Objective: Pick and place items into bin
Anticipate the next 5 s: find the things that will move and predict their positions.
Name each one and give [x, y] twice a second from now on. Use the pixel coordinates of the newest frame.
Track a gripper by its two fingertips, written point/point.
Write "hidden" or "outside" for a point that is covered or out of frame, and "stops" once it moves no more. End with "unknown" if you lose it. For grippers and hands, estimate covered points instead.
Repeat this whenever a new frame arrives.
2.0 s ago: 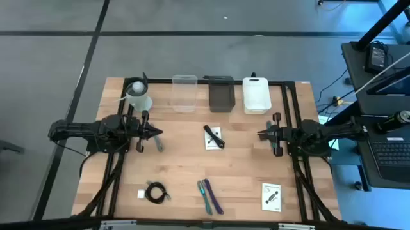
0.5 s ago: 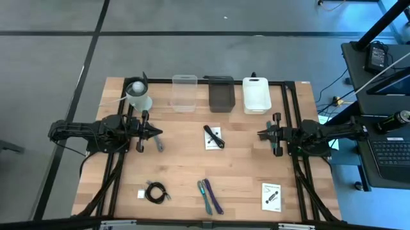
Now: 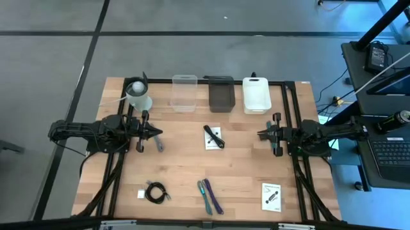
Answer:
teal utility knife: [272, 136] [272, 136] [272, 136] [272, 136] [272, 136] [272, 136] [272, 136] [272, 136] [271, 136] [273, 134] [270, 119]
robot's right gripper: [258, 135]/[258, 133] [258, 135]/[258, 133] [258, 133]/[258, 132] [269, 107]/[269, 107] [268, 111]/[268, 111] [279, 119]/[279, 119] [274, 124]/[277, 123] [268, 128]/[274, 128] [267, 131]/[273, 130] [269, 129]/[271, 128] [268, 118]/[269, 118]

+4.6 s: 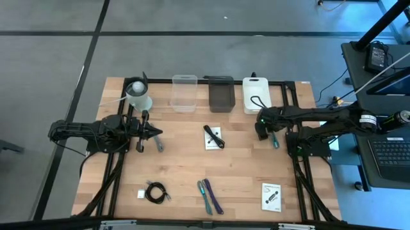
teal utility knife: [273, 134] [269, 115] [264, 99] [258, 94] [255, 97] [255, 98] stops
robot's right gripper: [270, 128]/[271, 128] [266, 114]/[267, 113] [257, 85]/[258, 84] [252, 87]/[253, 86] [251, 92]/[252, 92] [251, 93]/[252, 92] [250, 93]/[253, 92] [251, 94]/[254, 92] [252, 89]/[256, 88] [258, 84]/[262, 83] [263, 94]/[266, 93]

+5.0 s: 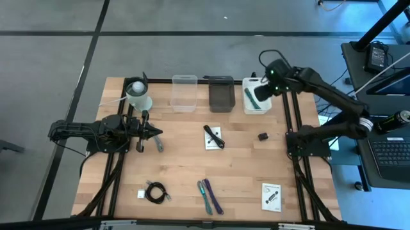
bundled purple cable: [213, 197] [213, 197] [213, 197] [213, 197] [213, 197] [214, 197] [219, 194] [224, 191] hidden [240, 160] [243, 140]
robot's right gripper: [263, 94]/[266, 93] [252, 119]/[252, 119] [229, 151]/[229, 151] [213, 177]/[213, 177] [209, 186]/[211, 183] [209, 193]/[214, 186] [214, 190]/[215, 189] [222, 184]/[222, 184] [230, 175]/[230, 174] [234, 157]/[234, 157] [237, 138]/[237, 137]

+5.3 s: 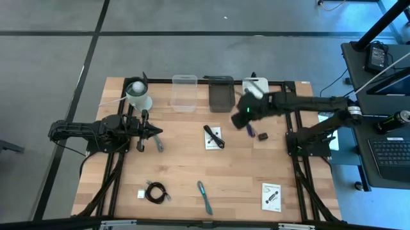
bundled purple cable: [245, 120] [254, 88] [256, 94] [255, 97] stops
robot's left gripper: [163, 131]/[163, 131] [163, 127]/[163, 127] [163, 123]/[163, 123] [163, 122]/[163, 122] [163, 122]/[163, 122] [162, 121]/[162, 121] [161, 119]/[161, 119] [162, 123]/[162, 123] [175, 127]/[175, 127] [177, 143]/[177, 143] [154, 164]/[154, 164]
robot's right gripper: [242, 115]/[242, 114] [250, 84]/[250, 83] [250, 92]/[250, 92] [251, 94]/[254, 92] [253, 89]/[255, 88] [250, 101]/[250, 101] [247, 135]/[247, 135] [250, 144]/[250, 144] [251, 146]/[251, 146] stops

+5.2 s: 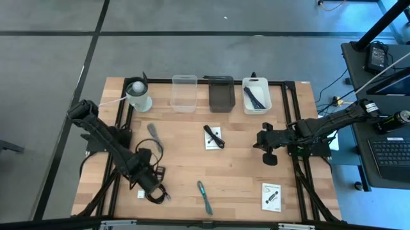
robot's left gripper: [146, 173]/[148, 173] [136, 191]/[143, 192] [138, 193]/[146, 195] [134, 195]/[142, 197] [134, 196]/[141, 197] [133, 194]/[140, 196] [133, 193]/[140, 195] [133, 193]/[139, 195] [139, 185]/[145, 187] [166, 153]/[171, 155] [185, 110]/[189, 112]

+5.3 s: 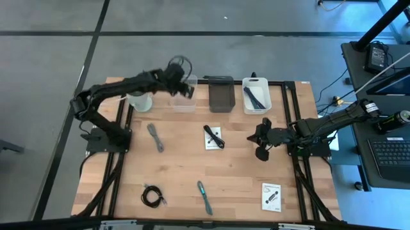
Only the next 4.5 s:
robot's left gripper: [185, 87]/[189, 89] [182, 79]/[185, 83] [183, 89]/[185, 93] [183, 88]/[186, 94] [181, 80]/[185, 86] [188, 90]/[193, 95] [196, 128]/[196, 128] [196, 144]/[196, 144] [189, 148]/[189, 148] [181, 147]/[181, 147]
robot's right gripper: [247, 139]/[247, 139] [246, 127]/[247, 127] [247, 123]/[247, 122] [247, 122]/[247, 122] [247, 122]/[247, 122] [247, 122]/[247, 122] [247, 122]/[247, 122] [247, 122]/[247, 122] [243, 123]/[244, 123] [255, 129]/[255, 129]

